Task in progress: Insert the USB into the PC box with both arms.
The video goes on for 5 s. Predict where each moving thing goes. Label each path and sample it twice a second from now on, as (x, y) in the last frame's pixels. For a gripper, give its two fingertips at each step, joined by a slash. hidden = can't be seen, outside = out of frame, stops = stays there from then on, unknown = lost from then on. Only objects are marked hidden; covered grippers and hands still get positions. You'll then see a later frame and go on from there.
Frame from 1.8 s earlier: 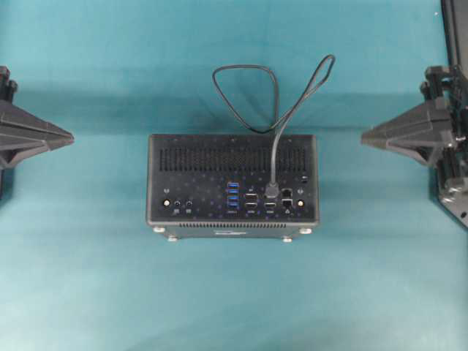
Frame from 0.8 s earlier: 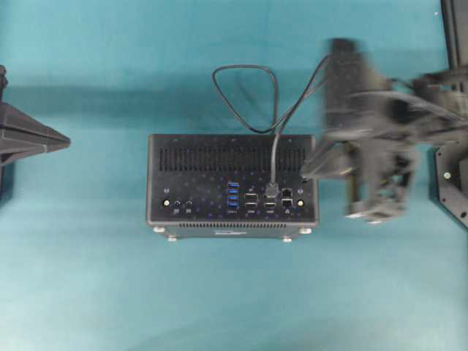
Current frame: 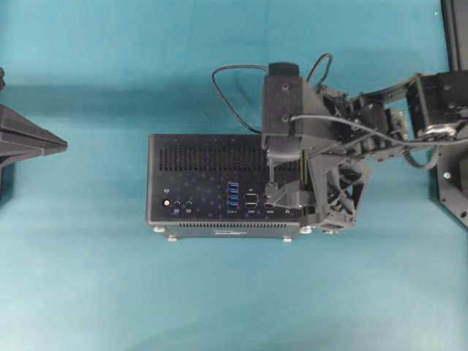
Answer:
black USB cable plug: (272, 190) (272, 190) (272, 190) (271, 189) (260, 186) (248, 182) (232, 180) hidden hidden hidden hidden
robot's right gripper: (276, 207)/(275, 161) (273, 201)/(273, 167) (280, 199)/(280, 171) (278, 200)/(278, 172) (275, 194)/(275, 186) (255, 184)/(255, 176) (235, 183)/(235, 175) (241, 178)/(241, 170) (242, 179)/(242, 171) (243, 184)/(243, 176) (241, 184)/(241, 176)

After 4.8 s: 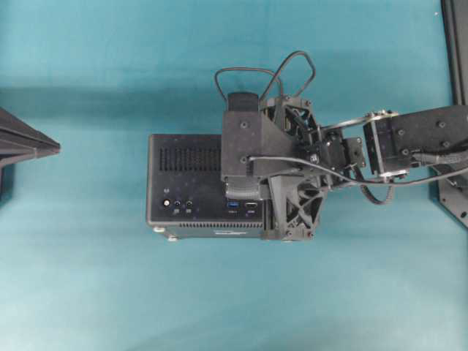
robot's right gripper: (242, 185)/(242, 176) (241, 182)/(241, 174) (238, 181)/(238, 173) (236, 184)/(236, 175) (239, 183)/(239, 174) (240, 189)/(240, 181) (243, 189)/(243, 181) (240, 201)/(242, 156) (230, 195)/(233, 150) (236, 183)/(236, 174) (240, 188)/(240, 180)

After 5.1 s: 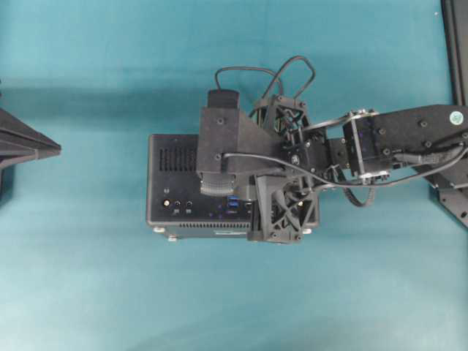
robot's left gripper: (62, 148)/(62, 151) (62, 149)/(62, 151) (62, 149)/(62, 151) (62, 149)/(62, 151) (62, 149)/(62, 151) (62, 149)/(62, 151) (59, 147)/(59, 150) (50, 142)/(49, 145) stops
robot's right gripper: (241, 189)/(241, 182) (245, 191)/(245, 184) (245, 186)/(246, 178) (244, 193)/(245, 185) (243, 190)/(244, 183) (246, 198)/(247, 174) (250, 200)/(253, 164) (268, 189)/(270, 150) (305, 183)/(305, 143) (354, 183)/(349, 143) (392, 176)/(385, 142)

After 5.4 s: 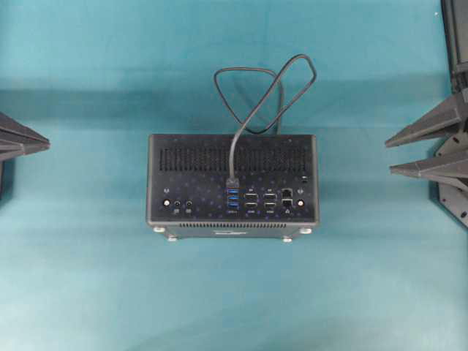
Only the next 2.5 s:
robot's right gripper: (395, 176)/(388, 142) (395, 177)/(388, 144) (395, 180)/(387, 146) (397, 185)/(388, 152) (396, 188)/(387, 155) (395, 189)/(387, 156)

